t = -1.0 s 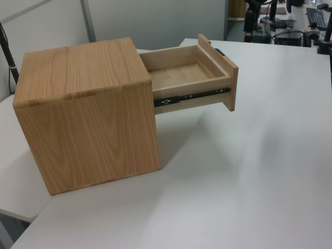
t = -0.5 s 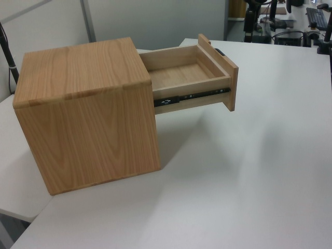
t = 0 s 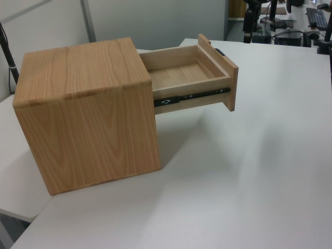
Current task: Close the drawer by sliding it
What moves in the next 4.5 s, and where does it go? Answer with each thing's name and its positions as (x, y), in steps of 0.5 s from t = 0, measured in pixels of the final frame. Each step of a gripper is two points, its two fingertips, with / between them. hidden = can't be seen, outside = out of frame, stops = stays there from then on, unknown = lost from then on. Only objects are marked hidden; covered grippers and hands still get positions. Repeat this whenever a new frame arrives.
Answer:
wooden drawer with black handle: (187, 77) (187, 77) (182, 78) (153, 82) (120, 87) (110, 88) stops
gripper: (252, 32)/(247, 43) (248, 36)/(248, 45) (226, 64)/(226, 67) (197, 71)/(197, 71) (160, 74)/(160, 74) (149, 74)/(149, 73) (183, 60)/(171, 61) (251, 26)/(231, 34) (273, 20)/(256, 28) (262, 21)/(256, 31)

